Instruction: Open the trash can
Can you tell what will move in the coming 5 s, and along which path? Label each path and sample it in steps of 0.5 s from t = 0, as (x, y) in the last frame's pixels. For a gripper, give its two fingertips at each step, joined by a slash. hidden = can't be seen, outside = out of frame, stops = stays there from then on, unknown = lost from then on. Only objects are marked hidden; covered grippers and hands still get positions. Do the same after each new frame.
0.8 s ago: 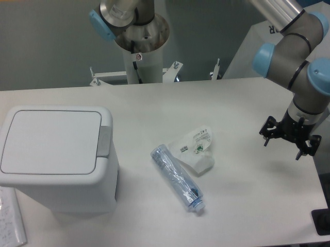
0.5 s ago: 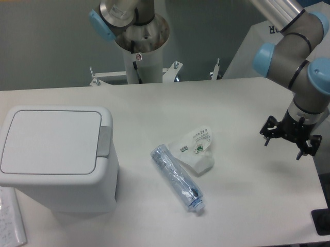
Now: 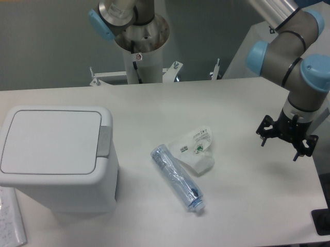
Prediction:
white trash can lid: (51, 142) (51, 142) (51, 142) (51, 142) (51, 142) (51, 142) (46, 140) (8, 123) (7, 124) stops
gripper: (294, 158)/(265, 144) (279, 162)/(247, 153) (240, 177)/(207, 171) (207, 179)/(172, 172) (172, 157)/(136, 147) (149, 152)/(112, 140) (141, 158)/(105, 145) (141, 158)/(105, 145) (148, 158)/(111, 146) (201, 153)/(164, 145) (248, 161)/(214, 152)

